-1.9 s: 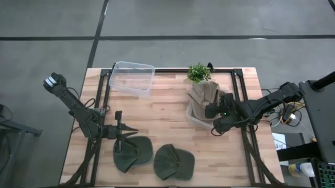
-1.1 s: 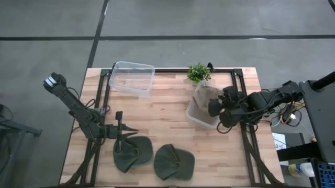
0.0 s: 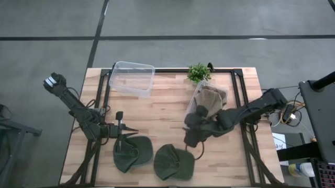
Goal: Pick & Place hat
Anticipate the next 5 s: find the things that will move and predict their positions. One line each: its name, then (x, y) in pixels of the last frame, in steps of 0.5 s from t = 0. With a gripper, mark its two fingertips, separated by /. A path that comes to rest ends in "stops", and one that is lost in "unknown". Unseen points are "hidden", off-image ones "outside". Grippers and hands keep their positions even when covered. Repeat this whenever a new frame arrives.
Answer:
dark green cap: (174, 163) (174, 163) (174, 163) (174, 163) (174, 163) (174, 163) (174, 163) (174, 162) (172, 159) (169, 151) (162, 128)
dark green cap: (132, 153) (132, 153) (132, 153) (132, 153) (132, 153) (132, 153) (132, 153) (132, 153) (132, 152) (130, 150) (128, 148)
robot's right gripper: (183, 128)/(187, 120) (180, 147)/(181, 140) (181, 154)/(183, 147) (182, 156)/(184, 149) (181, 154)/(183, 149) (180, 153)/(181, 147) (181, 156)/(183, 150) (181, 155)/(183, 150) (181, 153)/(181, 152) (178, 144)/(178, 144) (177, 124)/(177, 124)

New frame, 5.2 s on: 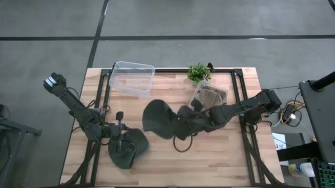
dark green cap: (161, 120) (158, 109) (159, 109) (159, 108) (160, 108) (159, 110) (159, 111) (158, 110) (149, 100) (137, 85) (133, 78)
robot's left gripper: (137, 131)/(137, 132) (137, 121)/(137, 122) (143, 123)/(144, 124) (149, 124)/(149, 124) (150, 122)/(150, 126) (153, 124)/(153, 128) (154, 121)/(154, 124) (153, 122)/(153, 122) (145, 113)/(145, 113) (134, 96)/(134, 96) (129, 83)/(129, 83)
robot's right gripper: (177, 116)/(177, 116) (172, 105)/(172, 105) (173, 96)/(173, 96) (171, 101)/(172, 101) (171, 101)/(172, 101) (171, 102)/(171, 102) (171, 104)/(171, 103) (170, 102)/(171, 101) (170, 102)/(174, 97) (170, 117)/(173, 109) (171, 125)/(173, 118)

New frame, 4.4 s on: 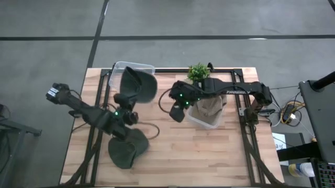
dark green cap: (138, 86) (133, 80) (129, 73) (130, 73) (133, 78) (136, 82) stops
robot's left gripper: (136, 99)/(136, 100) (130, 84)/(130, 84) (130, 82)/(130, 82) (134, 82)/(133, 82) (133, 78)/(132, 81) (136, 88)/(136, 92) (138, 113)/(137, 117) (130, 120)/(131, 124) (126, 126)/(127, 130) (128, 131)/(129, 135) (129, 132)/(129, 136)
robot's right gripper: (170, 113)/(173, 106) (171, 125)/(173, 117) (171, 125)/(173, 118) (171, 126)/(173, 118) (171, 126)/(173, 118) (173, 130)/(176, 122) (173, 135)/(175, 127) (171, 145)/(172, 136) stops

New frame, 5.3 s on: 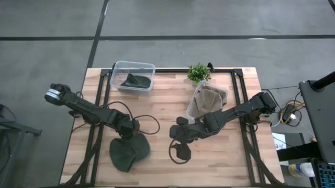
dark green cap: (129, 151) (128, 154) (132, 146) (133, 142) (134, 137) (135, 134) (136, 133) (136, 132) (137, 125) (136, 99) (136, 76)
robot's left gripper: (132, 135)/(132, 138) (133, 139)/(133, 139) (135, 131)/(135, 131) (137, 120)/(137, 120) (136, 116)/(136, 116) (136, 116)/(136, 116) (136, 115)/(136, 116) (136, 111)/(136, 112) (137, 103)/(137, 104) (136, 95)/(136, 96) (138, 93)/(138, 95)
robot's right gripper: (171, 148)/(171, 139) (170, 149)/(169, 140) (169, 157)/(166, 147) (161, 156)/(158, 147) (153, 152)/(150, 144) (148, 145)/(147, 140) (148, 142)/(148, 142) (149, 143)/(149, 143) (148, 137)/(148, 137) (143, 107)/(143, 107) (141, 84)/(142, 84)

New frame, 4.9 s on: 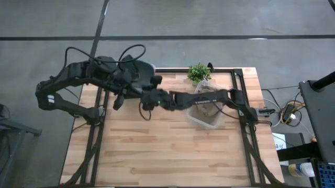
dark green cap: (136, 77) (135, 71) (134, 71) (134, 75) (135, 80) stops
robot's left gripper: (138, 94)/(138, 95) (138, 93)/(138, 95) (138, 93)/(138, 95) (140, 94)/(139, 95) (142, 98)/(142, 98) (127, 90)/(127, 90) (126, 96)/(126, 96) (126, 101)/(126, 101) (128, 106)/(128, 106) stops
robot's right gripper: (142, 87)/(142, 87) (142, 79)/(142, 78) (141, 79)/(142, 76) (143, 92)/(144, 87) (148, 109)/(148, 109) (163, 105)/(163, 105) (191, 104)/(191, 104) (205, 107)/(205, 107) (206, 113)/(206, 113) stops

